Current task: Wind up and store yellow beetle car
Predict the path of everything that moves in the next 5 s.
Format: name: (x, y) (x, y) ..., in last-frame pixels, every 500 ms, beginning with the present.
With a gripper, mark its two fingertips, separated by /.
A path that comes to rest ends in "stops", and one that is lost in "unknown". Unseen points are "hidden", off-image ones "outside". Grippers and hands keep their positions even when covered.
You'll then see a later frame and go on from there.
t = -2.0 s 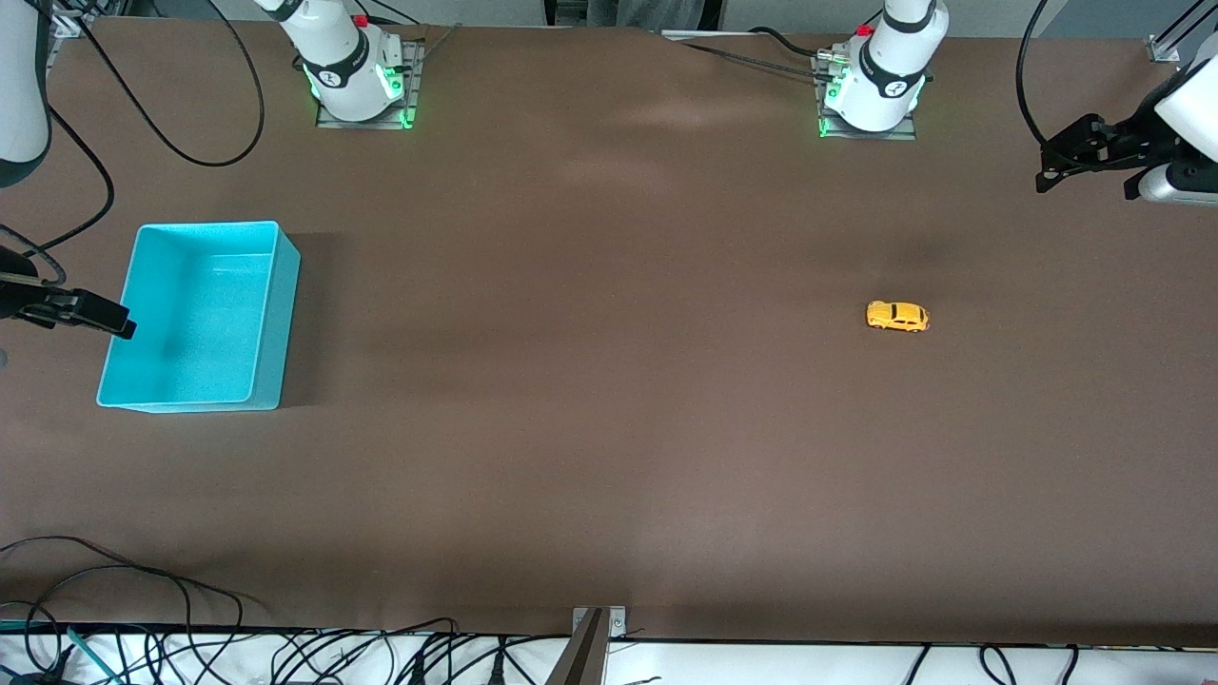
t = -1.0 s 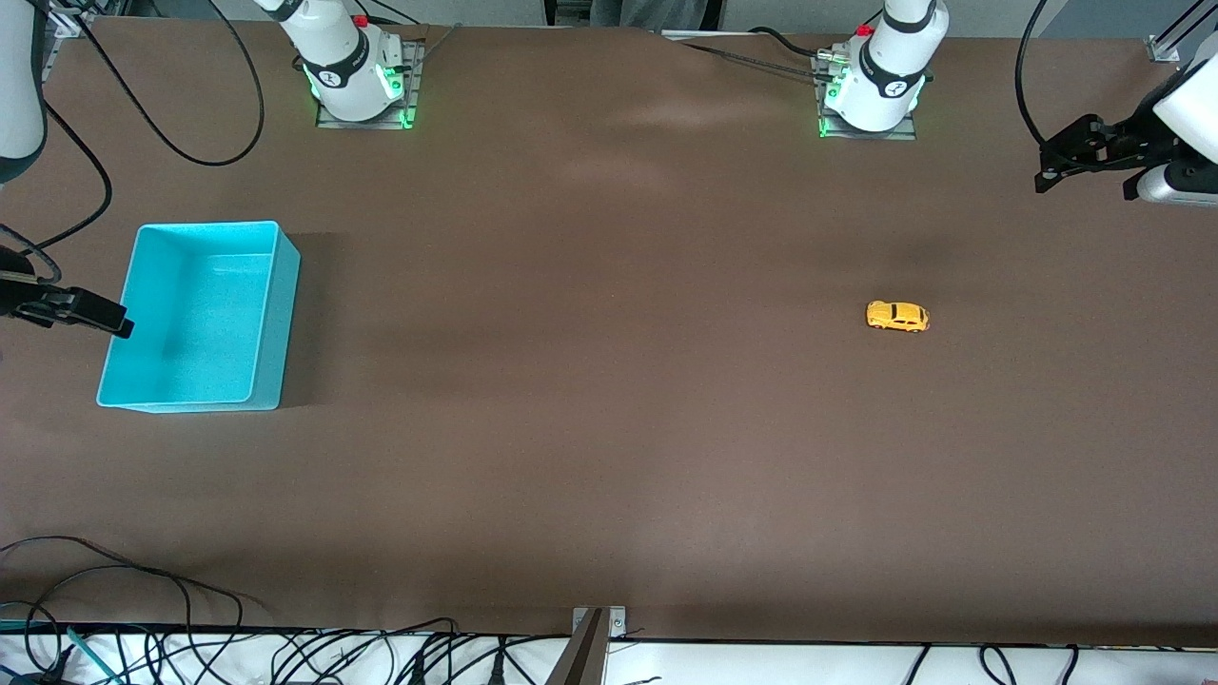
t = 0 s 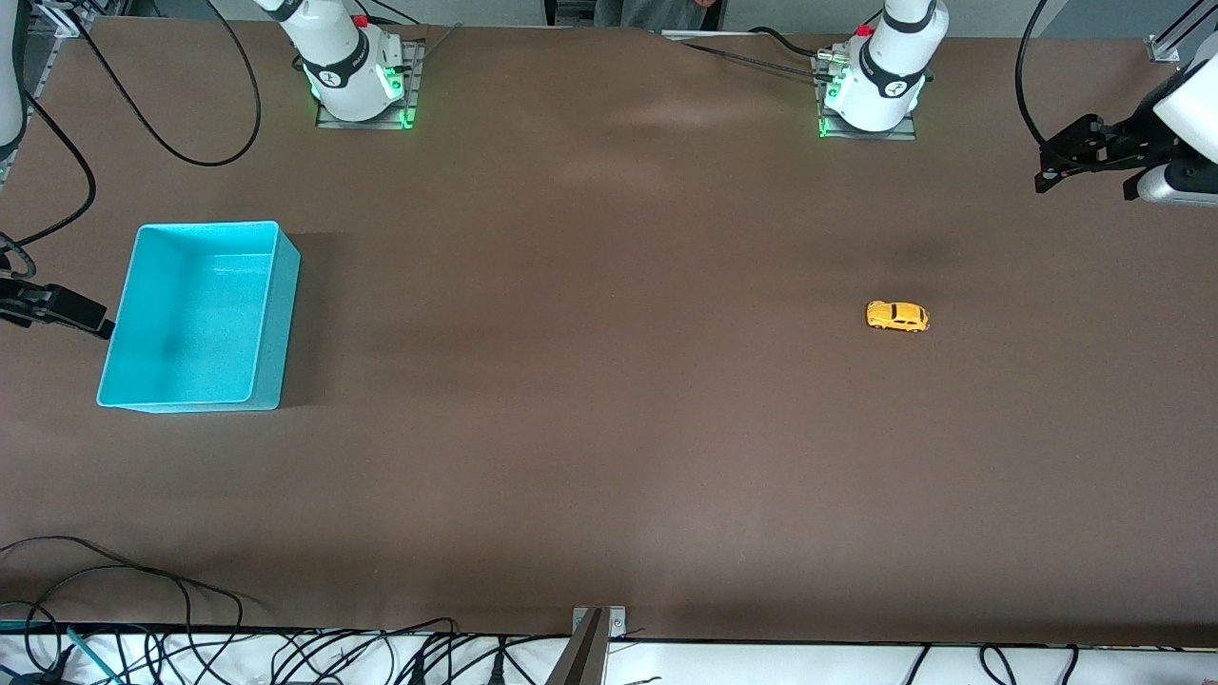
robot's left gripper: (1041, 184)/(1122, 191) (1042, 184)/(1122, 191) (1043, 185)/(1123, 191) (1047, 185)/(1127, 191) (1047, 185)/(1127, 191) (1048, 186)/(1129, 191) (1052, 186)/(1133, 191) (1052, 187)/(1132, 192) (1047, 202)/(1124, 206) (1037, 243)/(1109, 245) (1018, 280)/(1082, 279)

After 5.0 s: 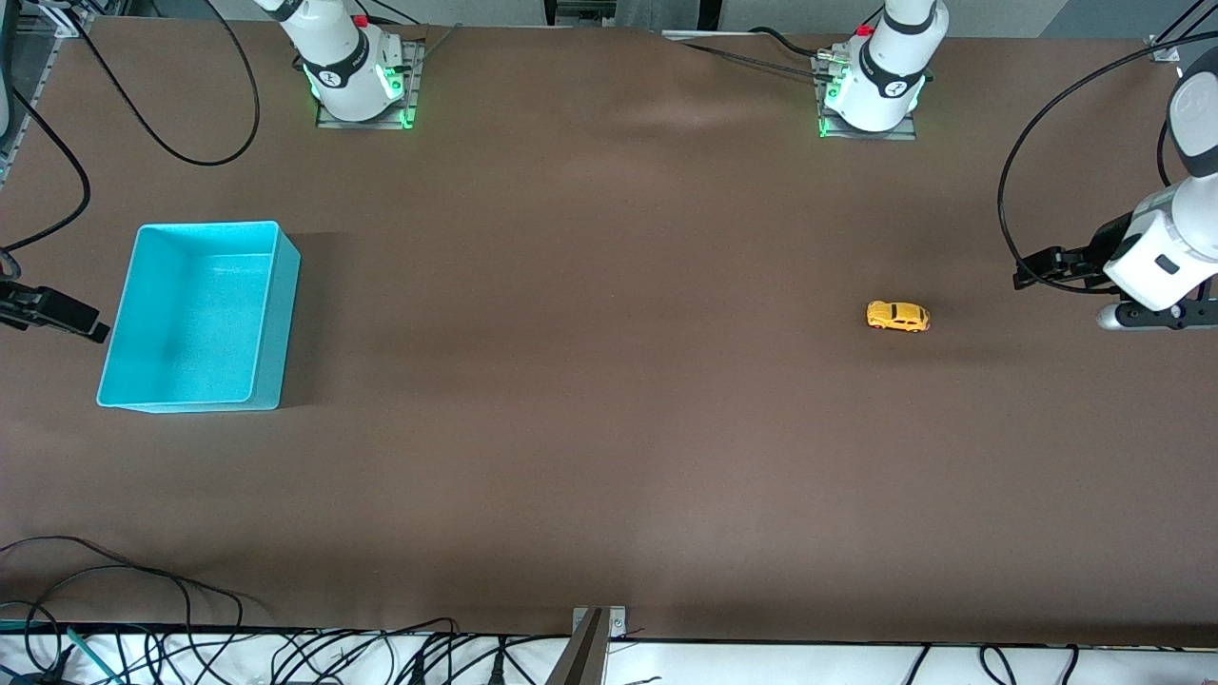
robot's left gripper: (1017, 281)/(1081, 280) (981, 295)/(1038, 292) (952, 291)/(1004, 289) (944, 280)/(994, 288) (942, 265)/(981, 299) (939, 277)/(957, 321) (907, 283)/(919, 328) (903, 287)/(913, 331) (898, 299)/(902, 324) stops

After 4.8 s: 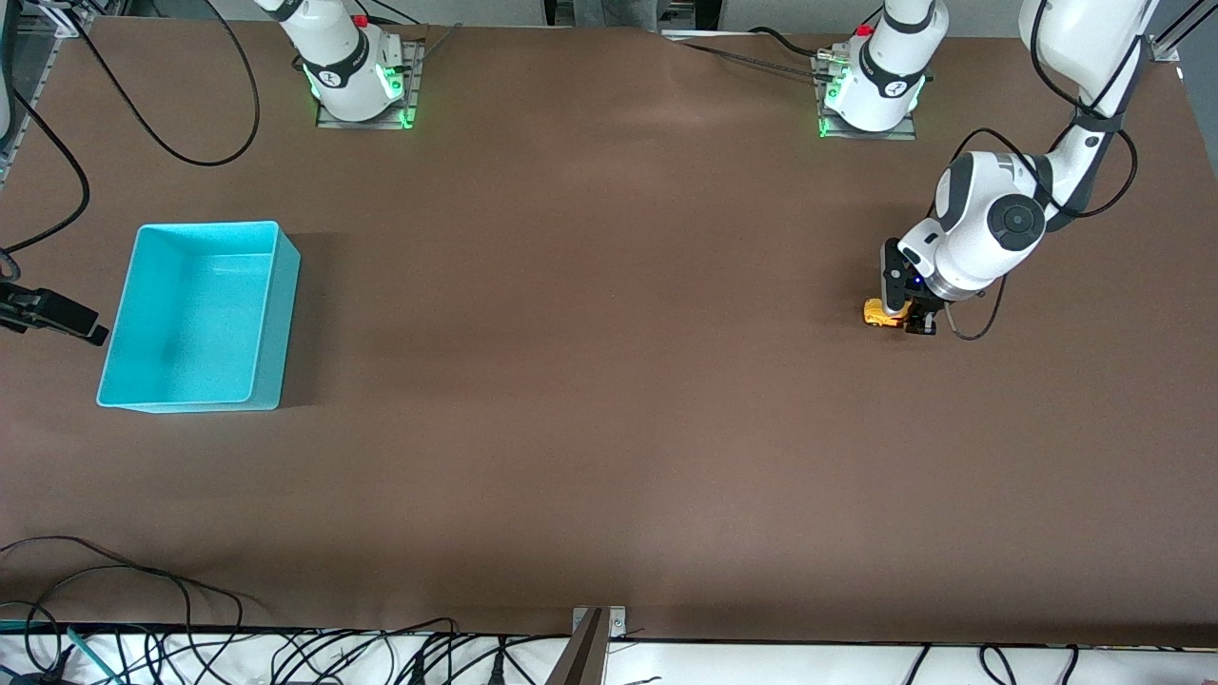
yellow beetle toy car: (894, 314) (916, 316) (956, 319) (979, 321) (984, 322) (946, 320) (791, 324) (552, 336) (409, 346) (325, 352) (325, 352)
robot's left gripper: (901, 303)/(903, 324) (924, 305)/(926, 326) (963, 309)/(965, 330) (992, 310)/(996, 332) (992, 311)/(996, 332) (983, 302)/(991, 343) (987, 304)/(996, 349) (1016, 311)/(1029, 357) (1038, 294)/(1053, 344) (1067, 278)/(1097, 329) (1056, 250)/(1110, 299)
robot's right gripper: (31, 327)/(101, 338) (31, 327)/(101, 338) (31, 327)/(101, 338) (31, 327)/(101, 338) (33, 327)/(103, 338) (37, 328)/(107, 338) (48, 330)/(118, 339) (117, 329)/(185, 327) (157, 341)/(216, 319) (207, 365)/(242, 317) (269, 374)/(283, 321)

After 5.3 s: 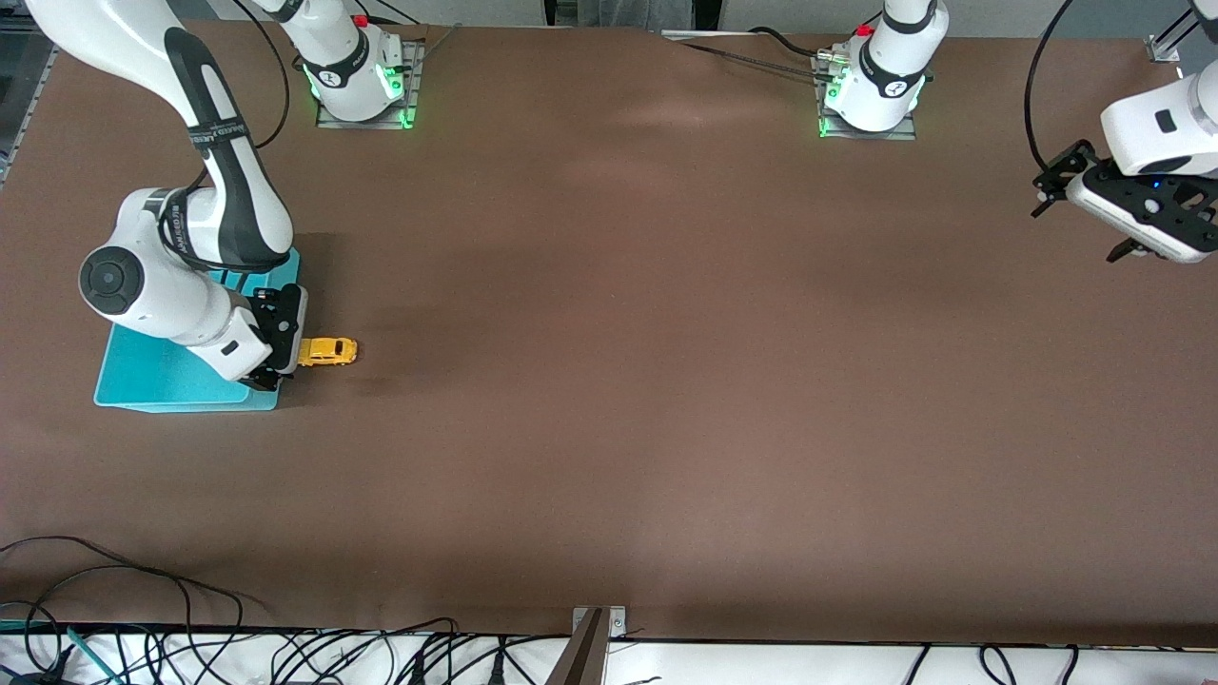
yellow beetle toy car: (325, 352) (325, 352) (325, 352) (327, 354) (314, 357) (237, 347) (205, 326) (202, 299) (198, 272) (203, 271) (208, 275)
robot's left gripper: (1041, 214)/(1109, 255) (1049, 162)/(1135, 186) (1030, 189)/(1112, 188) (1034, 199)/(1113, 196) (1029, 200)/(1107, 197) (1030, 200)/(1108, 198) (1020, 199)/(1099, 198) stops
robot's right gripper: (288, 375)/(297, 323) (304, 371)/(310, 322) (324, 374)/(326, 327) (334, 366)/(334, 341) (332, 373)/(334, 347) (227, 363)/(237, 334) (201, 343)/(213, 316) (207, 324)/(219, 300) (199, 285)/(213, 263) stops

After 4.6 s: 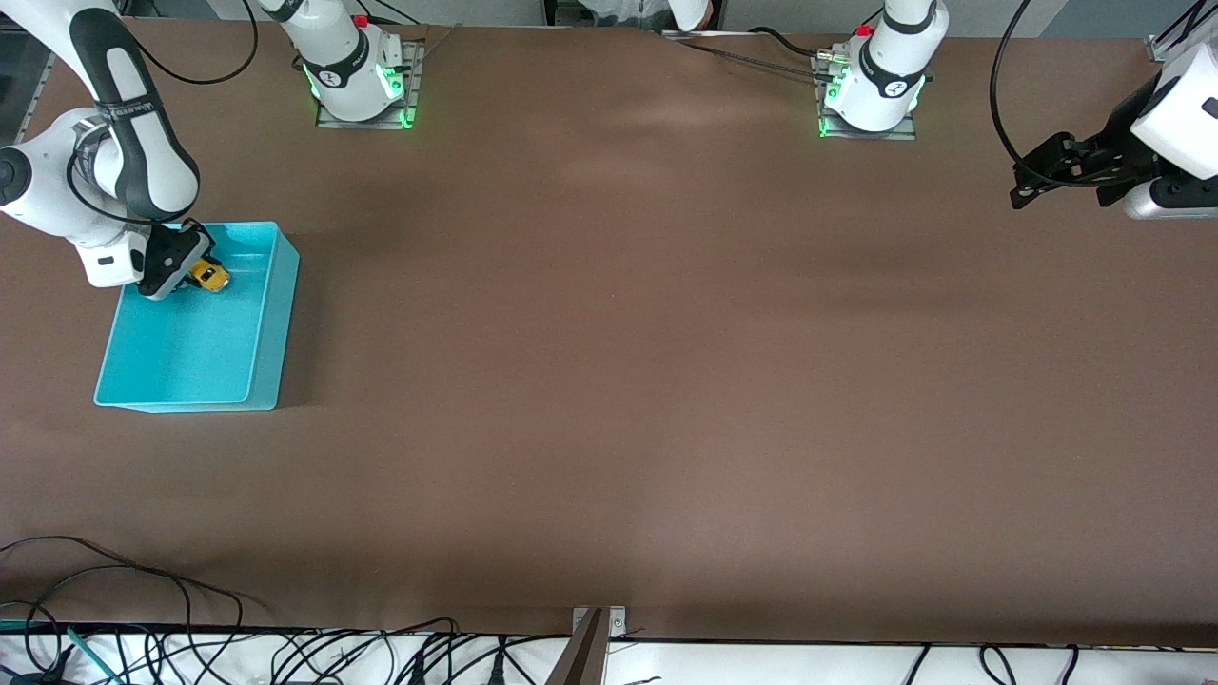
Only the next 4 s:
robot's right gripper: (201, 285)/(217, 265) (203, 287)/(220, 268) (202, 290)/(220, 269) (169, 315)/(203, 276) (114, 348)/(159, 302) (121, 365)/(185, 332) (146, 343)/(214, 336) stops

